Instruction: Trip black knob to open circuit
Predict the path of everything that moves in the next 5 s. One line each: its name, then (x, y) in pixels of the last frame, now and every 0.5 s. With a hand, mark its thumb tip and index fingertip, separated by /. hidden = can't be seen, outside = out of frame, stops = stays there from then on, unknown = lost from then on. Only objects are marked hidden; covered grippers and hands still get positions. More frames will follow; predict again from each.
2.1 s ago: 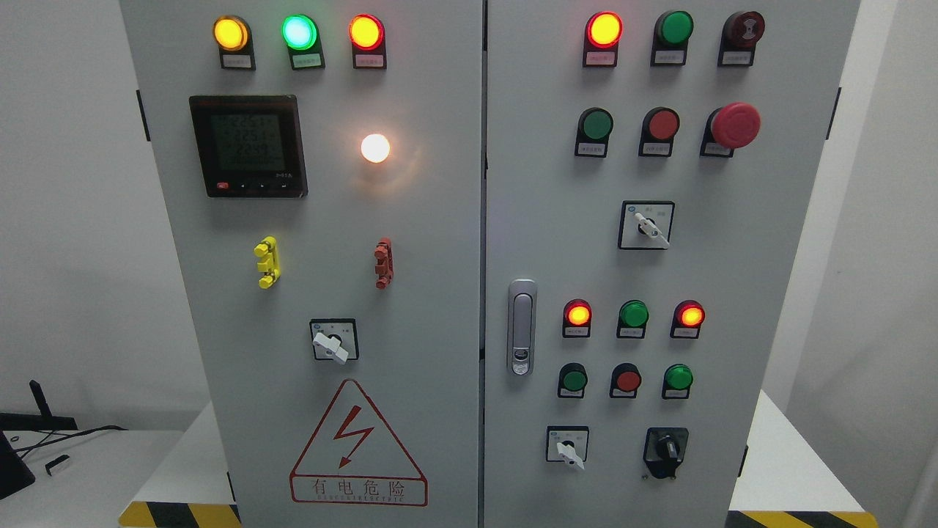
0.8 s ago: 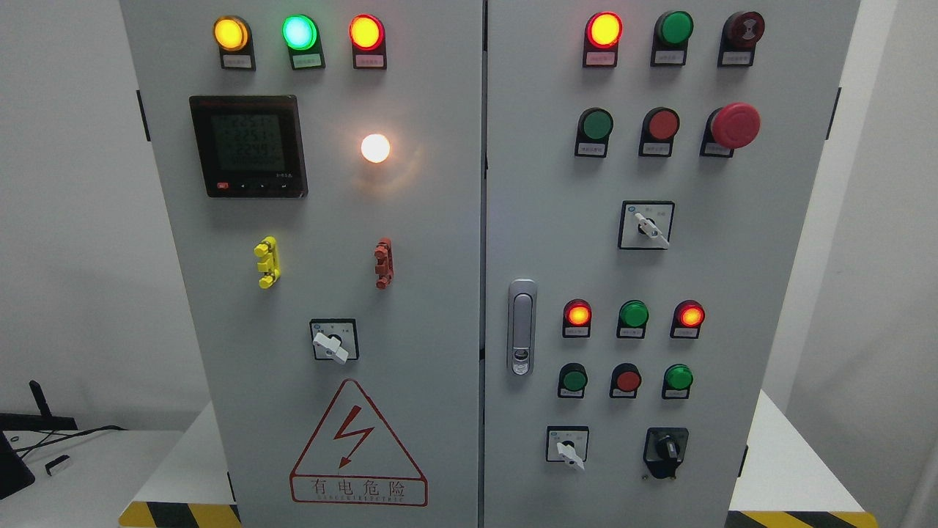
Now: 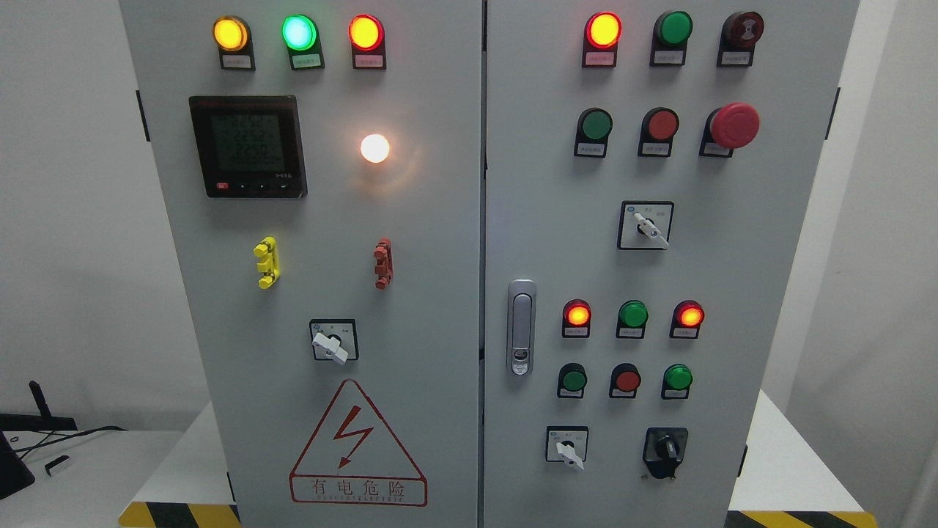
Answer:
right robot hand: outside outside outside outside outside outside outside (731, 493)/(740, 481) (712, 484)/(721, 472) (695, 484)/(703, 474) (686, 482)/(694, 471)

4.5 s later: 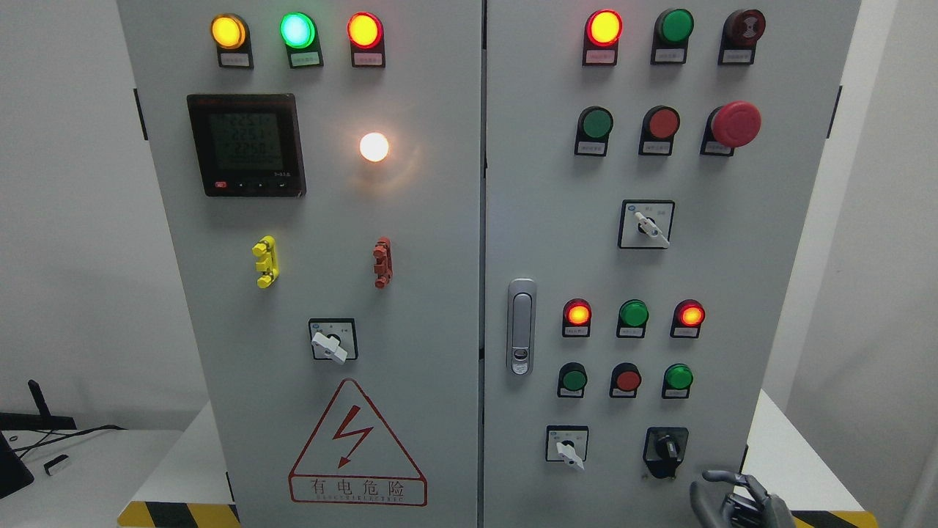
right robot hand: (695, 484)/(703, 474) (686, 482)/(694, 471) (677, 480)/(685, 469) (668, 477)/(677, 468) (661, 476)/(671, 466) (652, 475)/(662, 466) (636, 475)/(648, 469) (634, 475)/(645, 469) (638, 476)/(650, 468) (646, 479)/(658, 468) (652, 481)/(663, 470)

